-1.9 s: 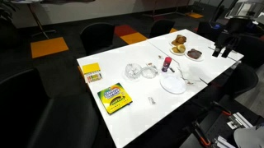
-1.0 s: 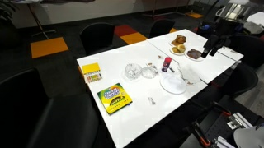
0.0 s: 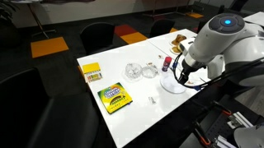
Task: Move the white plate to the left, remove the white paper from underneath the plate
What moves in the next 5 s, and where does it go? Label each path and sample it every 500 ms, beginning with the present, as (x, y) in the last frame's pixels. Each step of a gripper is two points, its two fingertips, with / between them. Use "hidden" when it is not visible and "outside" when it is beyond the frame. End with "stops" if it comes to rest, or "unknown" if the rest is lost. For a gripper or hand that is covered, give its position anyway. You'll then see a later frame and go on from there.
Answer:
white plate: (173, 84) (173, 84) (173, 84) (173, 84) (173, 84) (173, 84) (174, 83) (174, 83) (173, 82) (167, 79) (164, 79)
gripper: (183, 68)/(179, 81) (184, 68)/(178, 80) (186, 70)/(180, 81) (183, 75)/(175, 84) (174, 80)/(167, 88) (171, 83)/(164, 91) (167, 86)/(163, 90) (167, 85)/(166, 86) (166, 83)/(165, 84) (161, 81)/(160, 82) (159, 80)/(159, 81)

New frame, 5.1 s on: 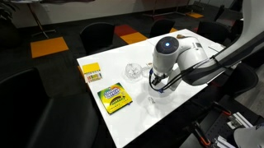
white plate: (164, 79) (159, 84) (153, 89) (149, 92) (147, 91) stops
gripper: (158, 81)/(158, 81) (149, 89)/(149, 90) (144, 95)/(144, 95) (144, 92)/(141, 100) (142, 84)/(137, 97) (140, 82)/(133, 95) (144, 85)/(133, 95) (150, 87)/(137, 94) (150, 88)/(137, 95) (152, 90)/(138, 92) (154, 98)/(139, 97)

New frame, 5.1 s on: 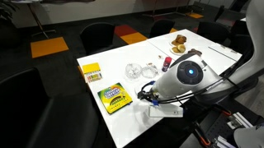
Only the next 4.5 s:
small white paper: (152, 100) (152, 100) (152, 100) (152, 100) (151, 101) (152, 101) (149, 102) (143, 109) (136, 119) (135, 122)
gripper: (156, 100)/(141, 99) (160, 104)/(146, 103) (161, 106)/(147, 106) (159, 104)/(146, 104) (159, 104)/(146, 105) (157, 103)/(151, 103) (154, 103)/(153, 103) (144, 114)/(143, 114) (142, 120)/(137, 121) (145, 117)/(133, 121)

